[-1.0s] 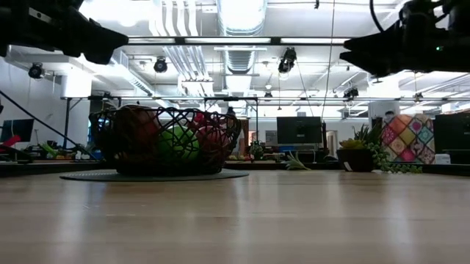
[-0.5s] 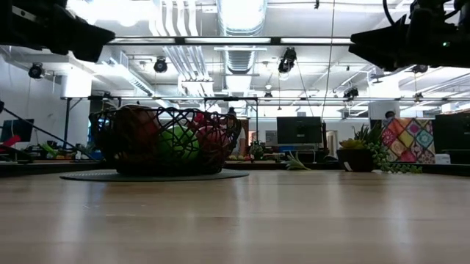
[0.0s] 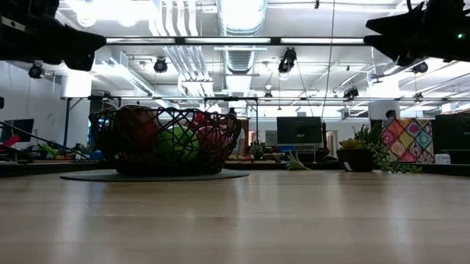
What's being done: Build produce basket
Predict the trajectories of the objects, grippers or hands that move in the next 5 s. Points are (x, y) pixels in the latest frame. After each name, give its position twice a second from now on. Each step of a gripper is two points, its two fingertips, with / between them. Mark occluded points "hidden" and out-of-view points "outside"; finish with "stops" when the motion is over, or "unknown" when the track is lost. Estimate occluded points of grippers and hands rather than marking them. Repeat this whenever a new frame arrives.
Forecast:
robot's left gripper: (105, 45)/(105, 45) (110, 64)/(110, 64) (110, 68)/(110, 68) stops
robot's right gripper: (360, 38)/(357, 47) (364, 50)/(360, 58) (361, 60)/(360, 67) (359, 71)/(360, 78) stops

